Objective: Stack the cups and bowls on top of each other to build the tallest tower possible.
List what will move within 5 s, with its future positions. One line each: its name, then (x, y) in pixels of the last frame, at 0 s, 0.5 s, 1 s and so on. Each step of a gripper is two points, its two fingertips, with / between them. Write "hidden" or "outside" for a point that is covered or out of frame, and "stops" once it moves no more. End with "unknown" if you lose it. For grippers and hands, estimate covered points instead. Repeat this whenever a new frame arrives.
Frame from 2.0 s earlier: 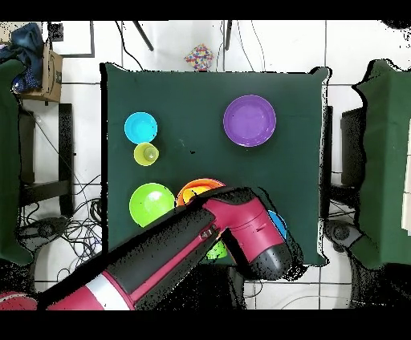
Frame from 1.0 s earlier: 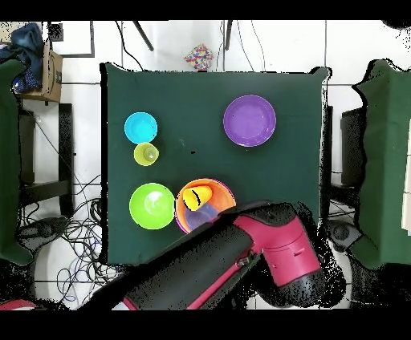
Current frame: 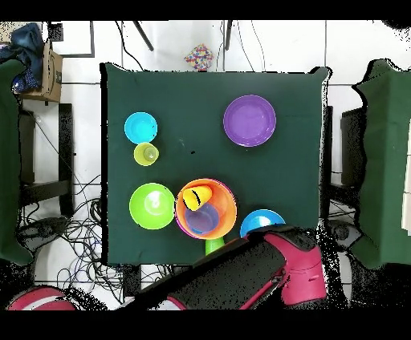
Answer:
gripper: (258, 242)/(271, 237) (252, 245)/(265, 240) (250, 246)/(262, 241) (246, 244)/(258, 239) (248, 242)/(259, 236) (249, 242)/(260, 237) (248, 240)/(260, 235) (247, 239)/(259, 234) (246, 242)/(257, 237) (244, 247)/(254, 241) (242, 246)/(253, 241)

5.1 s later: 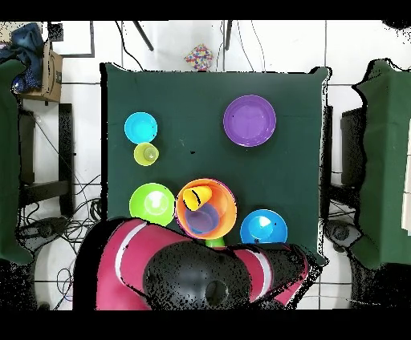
blue bowl: (264, 232) (263, 233) (265, 234) (268, 239) (275, 244) (282, 244) (281, 236) (274, 231) (263, 227) (251, 228) (239, 235)
gripper: (242, 246)/(252, 241) (245, 246)/(246, 245) (246, 247)/(246, 247) (249, 256)/(249, 256) (257, 263)/(257, 263) (266, 262)/(266, 262) (260, 252)/(260, 252) (252, 248)/(252, 248) (241, 242)/(241, 242) (226, 242)/(226, 242) (214, 252)/(214, 252)

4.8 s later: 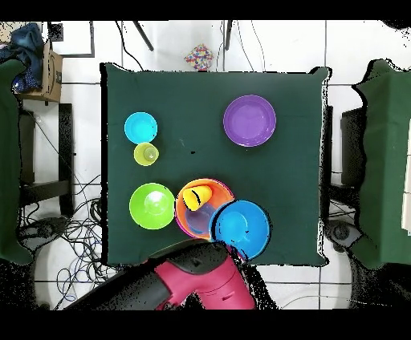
blue bowl: (240, 230) (236, 242) (236, 248) (238, 248) (234, 244) (229, 243) (225, 242) (226, 241) (226, 241) (221, 242) (218, 238)
gripper: (215, 251)/(215, 251) (214, 260)/(214, 260) (214, 261)/(214, 261) (214, 256)/(214, 256) (209, 254)/(209, 254) (204, 253)/(204, 253) (203, 252)/(203, 252) (204, 250)/(204, 250) (201, 250)/(201, 250) (197, 249)/(197, 249) (196, 246)/(196, 246)

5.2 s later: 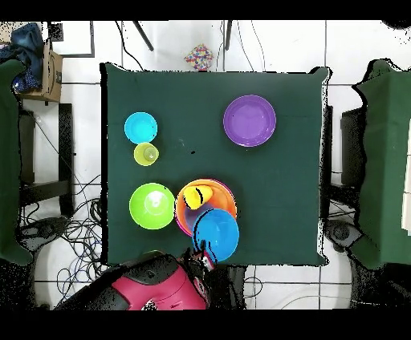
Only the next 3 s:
blue bowl: (216, 235) (218, 224) stops
gripper: (193, 246)/(199, 243) (190, 246)/(202, 241) (195, 248)/(207, 243) (227, 250)/(241, 245) (267, 245)/(282, 242) (283, 237)/(299, 235) (283, 230)/(297, 227)

